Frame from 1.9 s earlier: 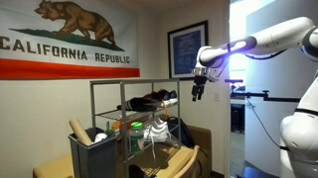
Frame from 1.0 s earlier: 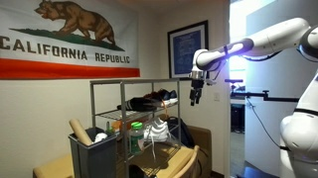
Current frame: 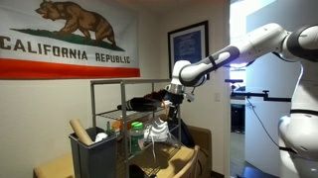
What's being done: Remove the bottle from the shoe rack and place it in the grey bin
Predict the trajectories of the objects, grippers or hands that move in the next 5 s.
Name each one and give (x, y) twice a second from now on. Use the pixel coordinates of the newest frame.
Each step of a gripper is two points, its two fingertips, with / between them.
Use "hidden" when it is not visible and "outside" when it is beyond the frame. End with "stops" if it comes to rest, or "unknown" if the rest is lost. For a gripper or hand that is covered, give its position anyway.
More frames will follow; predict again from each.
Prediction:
gripper: (174, 119)/(171, 123) (160, 121)/(154, 125) (149, 126)/(141, 130) (147, 123)/(139, 128) (148, 120)/(139, 125) (148, 121)/(138, 127) (145, 123)/(135, 129) (140, 124)/(132, 129) (138, 124)/(131, 128) (139, 124)/(132, 128) (142, 125)/(135, 128)

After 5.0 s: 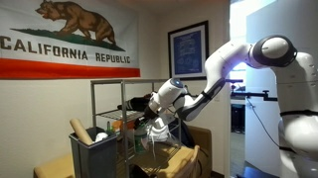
clear bottle with green cap: (141, 137) (145, 141) (152, 139) (143, 141) (135, 143) (125, 141) (108, 129) (97, 117) (95, 111) hidden hidden
gripper: (142, 125)/(135, 128) (145, 126)/(139, 130) (148, 122)/(142, 127) (146, 120)/(140, 126) (139, 122)/(133, 129) (121, 123)/(114, 129) (104, 113)/(97, 119) (99, 98)/(91, 102) (98, 97)/(89, 102) (100, 101)/(88, 108) (103, 105)/(90, 111)

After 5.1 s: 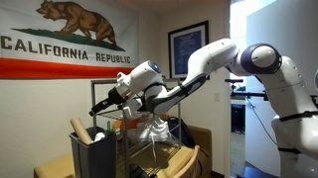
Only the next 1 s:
gripper: (103, 107)/(91, 114) (109, 107)/(97, 112) (124, 105)/(115, 109)

